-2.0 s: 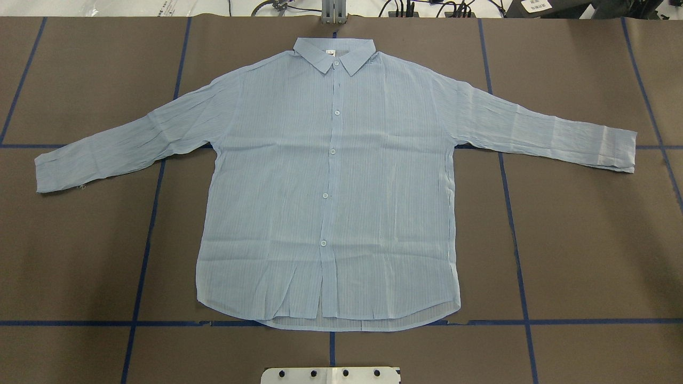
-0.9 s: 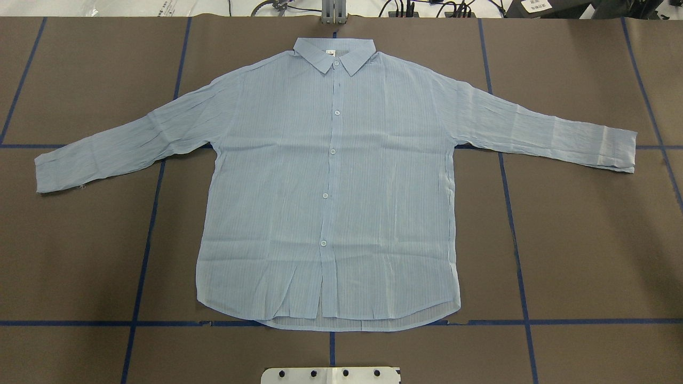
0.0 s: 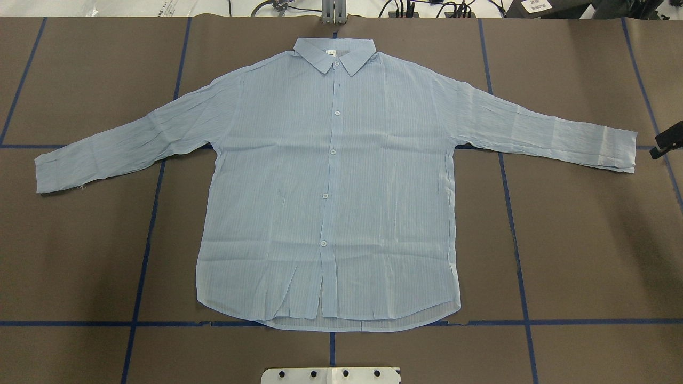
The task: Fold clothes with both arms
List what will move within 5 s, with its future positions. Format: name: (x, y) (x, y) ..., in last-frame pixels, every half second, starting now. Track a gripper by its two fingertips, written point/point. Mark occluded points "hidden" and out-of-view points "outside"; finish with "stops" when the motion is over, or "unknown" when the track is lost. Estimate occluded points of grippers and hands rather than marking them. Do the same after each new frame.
light blue button-up shirt: (330, 179) (330, 179) (330, 179) (330, 179) (330, 179) (330, 179) (330, 179) (330, 178) (323, 180) (315, 182) (310, 183)
robot's right gripper: (654, 155)/outside (634, 132)/(669, 130) (624, 125)/(657, 123) (620, 132)/(647, 129) (622, 138)/(648, 134) (627, 140)/(641, 138) (628, 137)/(629, 137) (606, 120)/(607, 120) (506, 127)/(506, 127) (376, 117)/(376, 117) (313, 96)/(314, 96)

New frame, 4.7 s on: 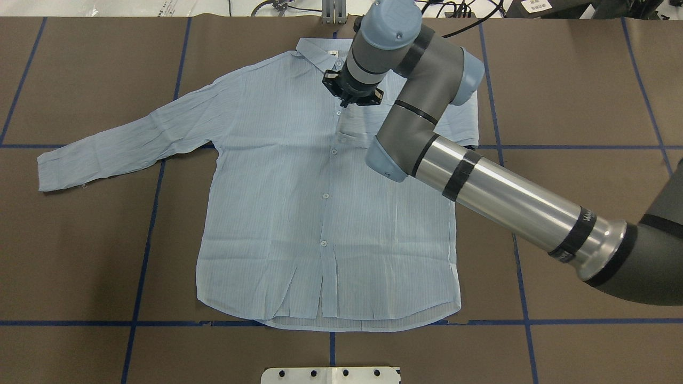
robot's left gripper: outside outside outside outside outside outside/(14, 146) (24, 182)/(56, 178) (29, 191)/(58, 186) (44, 190)/(51, 189) (57, 181)/(57, 181) (146, 110)/(146, 110)
robot's right gripper: (343, 104)/(343, 104) (300, 94)/(301, 94) (288, 97)/(289, 97) (271, 92)/(292, 104) (255, 81)/(291, 102) (307, 86)/(342, 107) (376, 100)/(411, 120) (385, 103)/(420, 122) (386, 102)/(421, 121) (390, 100)/(426, 120) (427, 89)/(463, 108)

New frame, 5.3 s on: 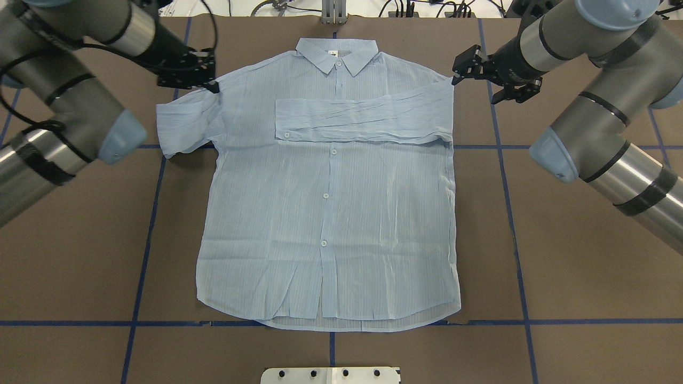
robot's left gripper: (217, 91)/(218, 91) (341, 107)/(341, 107) (387, 135)/(388, 135) (386, 138)/(409, 129) (322, 152)/(361, 136) (253, 161)/(290, 155) (243, 164)/(281, 159) (243, 165)/(281, 160) (244, 166)/(281, 160) (243, 166)/(281, 160) (229, 175)/(266, 167)
robot's right gripper: (453, 83)/(489, 100) (480, 82)/(516, 98) (492, 88)/(528, 103) (489, 94)/(525, 109) (443, 150)/(479, 168) (428, 250)/(466, 268) (431, 293)/(468, 311) (436, 296)/(469, 312) (440, 298)/(469, 312) (447, 303)/(458, 308) (452, 304)/(452, 304)

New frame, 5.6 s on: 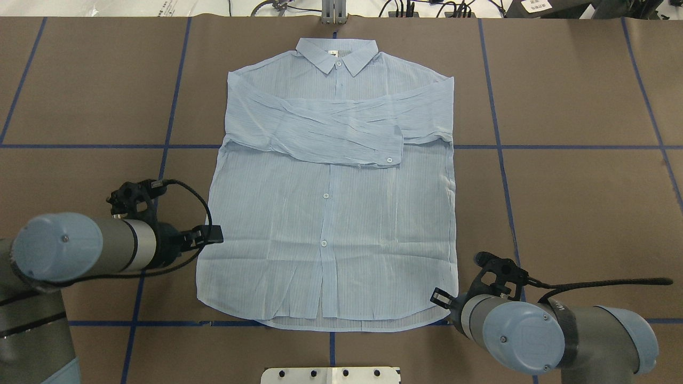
light blue button-up shirt: (332, 190) (332, 190) (332, 190) (335, 192) (338, 195) (341, 200) (342, 205) (341, 172) (340, 149) (338, 141) (337, 137)
robot's left gripper: (184, 248)/(222, 236) (187, 295)/(221, 284) (202, 296)/(210, 294) (204, 297)/(204, 297) (210, 307)/(210, 307) (214, 325)/(214, 325) (217, 312)/(217, 312) (228, 201)/(228, 201) (216, 138)/(216, 138) (219, 107)/(219, 107) (223, 97)/(223, 97)
robot's right gripper: (452, 304)/(452, 304) (451, 304)/(451, 305) (450, 305)/(450, 305) (451, 304)/(451, 304) (468, 305)/(468, 305) (484, 317)/(484, 318) (487, 302)/(487, 302) (468, 225)/(468, 225) (469, 161)/(469, 161) (466, 118)/(466, 118) (455, 104)/(455, 104)

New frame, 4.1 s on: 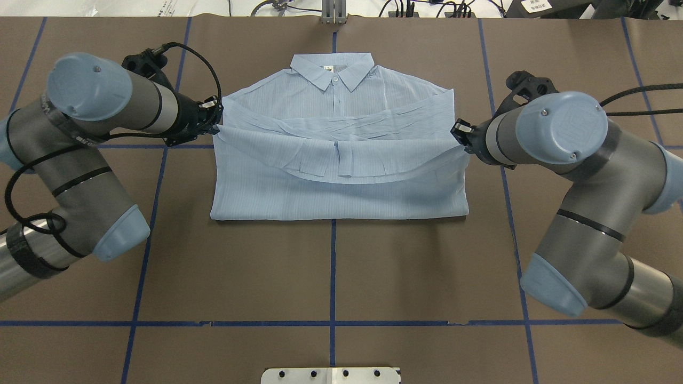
robot's left gripper: (216, 129)/(216, 129) (219, 102)/(219, 102) (223, 96)/(223, 96) (222, 95)/(222, 95) (223, 95)/(223, 95) (222, 96)/(222, 96) (224, 95)/(224, 95) (220, 94)/(225, 90) (210, 94)/(216, 89) (204, 96)/(210, 92) (202, 94)/(209, 89)
robot's right gripper: (469, 147)/(469, 148) (463, 112)/(463, 112) (453, 103)/(453, 103) (448, 100)/(448, 100) (451, 101)/(451, 101) (453, 99)/(453, 99) (452, 97)/(453, 97) (442, 91)/(461, 101) (444, 117)/(467, 129) (447, 157)/(472, 170) (442, 174)/(468, 188)

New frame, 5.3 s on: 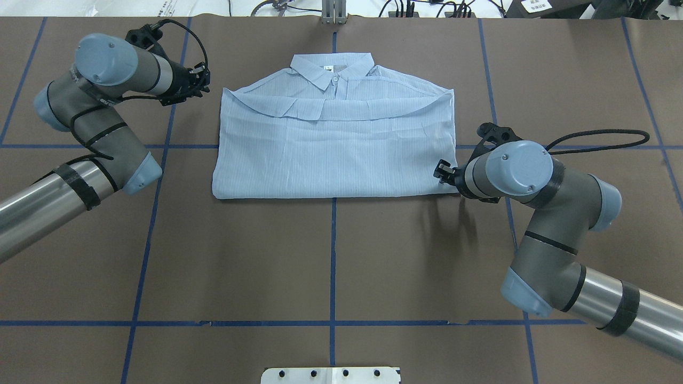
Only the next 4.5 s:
light blue button-up shirt: (336, 133) (336, 133) (345, 143) (374, 175) (402, 241) (410, 260) stops
robot's left gripper: (202, 93)/(208, 89) (201, 94)/(208, 89) (203, 93)/(209, 89) (210, 92)/(217, 88) (208, 122)/(215, 117) (226, 174)/(235, 165) (242, 226)/(265, 206) (258, 243)/(281, 224) (263, 241)/(282, 226) (264, 238)/(277, 227)
robot's right gripper: (442, 179)/(466, 191) (450, 185)/(454, 188) (455, 189)/(455, 189) (483, 257)/(483, 257) (475, 383)/(475, 383) outside (457, 251)/(493, 282) (465, 194)/(498, 224) stops

